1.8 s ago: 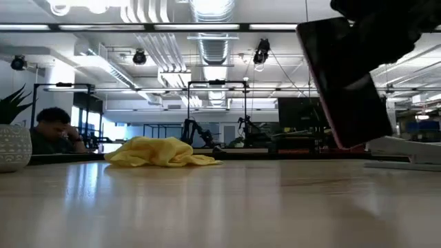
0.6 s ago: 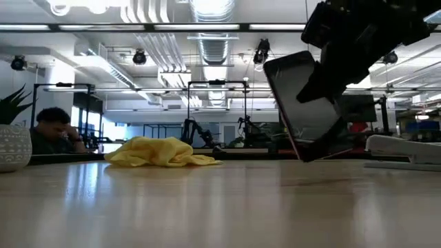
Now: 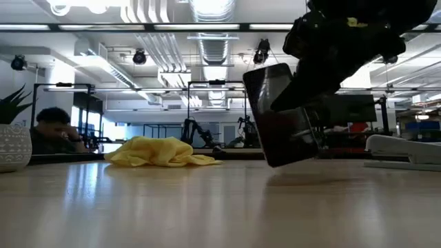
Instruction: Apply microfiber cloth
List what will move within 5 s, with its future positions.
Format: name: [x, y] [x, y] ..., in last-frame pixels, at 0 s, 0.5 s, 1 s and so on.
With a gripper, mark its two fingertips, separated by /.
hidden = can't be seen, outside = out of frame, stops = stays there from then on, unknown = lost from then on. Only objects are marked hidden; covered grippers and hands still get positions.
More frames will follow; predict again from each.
smartphone with pink case: [280, 115] [274, 114] [273, 114] [273, 113] [274, 112] [282, 97] [300, 79] [314, 78] [318, 79] [309, 74] [260, 74]
clear spray bottle: hidden hidden hidden hidden hidden hidden [38, 59] [109, 66] [174, 78] [172, 68] [122, 55]
right gripper: [271, 107]/[280, 103] [266, 107]/[276, 103] [266, 106]/[275, 102] [265, 105]/[275, 101] [266, 104]/[276, 100] [274, 90]/[284, 86] [292, 73]/[302, 70] [307, 72]/[316, 69] [310, 74]/[319, 71] [300, 68]/[309, 65] [251, 67]/[260, 67]

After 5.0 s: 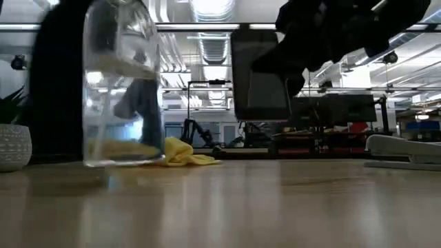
smartphone with pink case: [260, 74] [228, 84] [229, 91] [227, 111] [234, 109] [245, 104] [268, 95] [258, 102] [237, 76] [234, 66] [230, 56]
clear spray bottle: [122, 55] [155, 76] [155, 76] [155, 76] [147, 81] [140, 85] stops
left gripper: outside outside outside [130, 50]/[141, 43] [127, 62]/[141, 55] [123, 75]/[140, 68] [115, 87]/[134, 78] [116, 85]/[136, 73] [124, 58]/[142, 46] [132, 43]/[157, 38] [144, 29]/[176, 37]
right gripper: [251, 67]/[260, 67] [219, 72]/[229, 72] [220, 80]/[229, 79] [217, 101]/[227, 99] [222, 98]/[232, 97] [233, 94]/[243, 92] [259, 89]/[268, 86] [251, 96]/[259, 93] [232, 68]/[240, 68] [228, 58]/[236, 58] [225, 47]/[232, 48]

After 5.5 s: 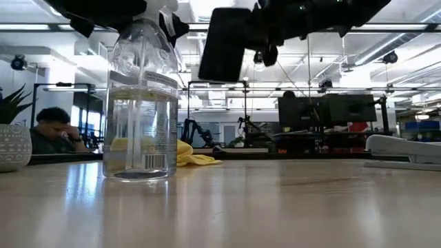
smartphone with pink case: [225, 45] [221, 36] [217, 32] [216, 35] [225, 31] [223, 34] [222, 38] [218, 31] [215, 24] [211, 31] [205, 60]
clear spray bottle: [143, 85] [147, 86] [149, 86] [149, 86] [149, 86] [153, 87] [153, 87] [159, 87] [164, 87] [165, 87] [161, 86]
left gripper: [147, 7]/[188, 29] [150, 12]/[189, 33] [152, 15]/[189, 36] [152, 15]/[189, 36] [154, 15]/[189, 37] [158, 19]/[191, 40] [158, 19]/[191, 41] [162, 22]/[188, 39] stops
right gripper: [221, 37]/[229, 38] [218, 26]/[225, 28] [214, 22]/[222, 25] [214, 26]/[222, 28] [223, 21]/[230, 23] [221, 25]/[229, 27] [220, 29]/[227, 31] [216, 22]/[224, 24] [213, 16]/[220, 17] [209, 23]/[216, 24] [204, 51]/[210, 52]

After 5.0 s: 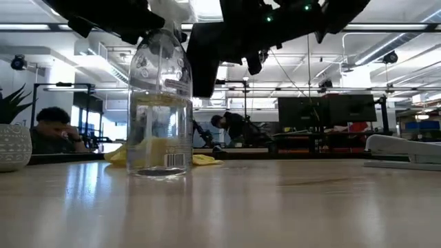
smartphone with pink case: [205, 60] [212, 44] [230, 30] [236, 23] [231, 37] [228, 62] [219, 80] [210, 72] [208, 54] [208, 45] [211, 38]
clear spray bottle: [161, 86] [159, 87] [154, 86] [150, 86] [149, 86] [150, 86] [151, 86] [147, 85] stops
left gripper: [165, 22]/[187, 37] [161, 23]/[183, 39] [157, 23]/[180, 39] [154, 21]/[178, 38] [157, 18]/[180, 38] [165, 15]/[183, 39] [168, 15]/[183, 41] [163, 15]/[179, 43] stops
right gripper: [204, 51]/[210, 52] [208, 35]/[215, 36] [224, 18]/[232, 20] [229, 9]/[238, 11] [225, 25]/[232, 30] [223, 54]/[227, 63] [215, 73]/[219, 84] [208, 65]/[213, 74] [206, 47]/[212, 56] [207, 39]/[212, 48] [209, 32]/[214, 41]

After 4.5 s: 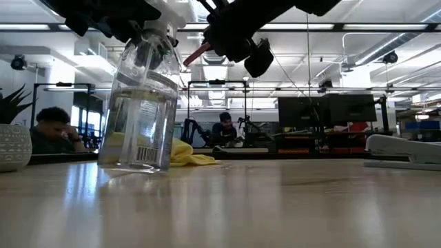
smartphone with pink case: [208, 45] [211, 38] [212, 39] [212, 39] [212, 40] [212, 41] [213, 43] [214, 47] [215, 51] stops
clear spray bottle: [145, 84] [146, 84] [143, 85] [143, 86] [144, 86] [144, 87] [144, 87] [150, 87] [155, 88] [156, 88] [152, 87]
left gripper: [161, 14]/[178, 43] [163, 15]/[177, 42] [165, 21]/[176, 40] [159, 16]/[175, 38] [153, 11]/[174, 36] [147, 6]/[174, 34] [139, 25]/[163, 48] [148, 19]/[172, 42] [157, 12]/[181, 37] [165, 4]/[183, 32] [153, 2]/[176, 27]
right gripper: [207, 39]/[212, 48] [209, 32]/[214, 41] [210, 33]/[215, 43] [210, 34]/[214, 44] [210, 35]/[213, 45] [209, 36]/[212, 47] [211, 38]/[211, 49] [212, 42]/[212, 53] [212, 46]/[213, 58] [214, 45]/[214, 57] [216, 46]/[215, 58]

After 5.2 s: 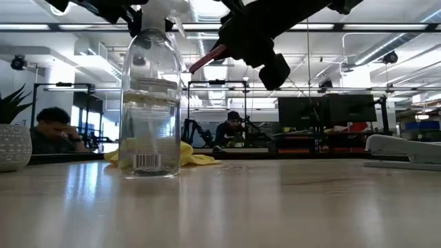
smartphone with pink case: [219, 52] [219, 52] [219, 52] [219, 52] [224, 51] [237, 50] [256, 56] [255, 60] [241, 51] [252, 18] [247, 3]
clear spray bottle: [151, 87] [151, 87] [157, 92] [158, 89] [162, 79] [170, 74] [174, 72] [162, 68] [144, 62] [142, 61] [140, 61]
left gripper: [149, 1]/[173, 25] [142, 30]/[160, 45] [141, 52]/[157, 47] [149, 76]/[166, 76] [138, 77]/[157, 62] [140, 75]/[158, 62] [141, 89]/[160, 74] [134, 112]/[155, 92] [122, 117]/[143, 98] [116, 107]/[139, 92] [114, 98]/[138, 87]
right gripper: [217, 46]/[216, 59] [217, 46]/[216, 59] [217, 47]/[216, 59] [217, 46]/[215, 59] [222, 45]/[219, 59] [235, 42]/[231, 59] [251, 48]/[246, 68] [252, 52]/[244, 73] [238, 56]/[231, 74] outside outside

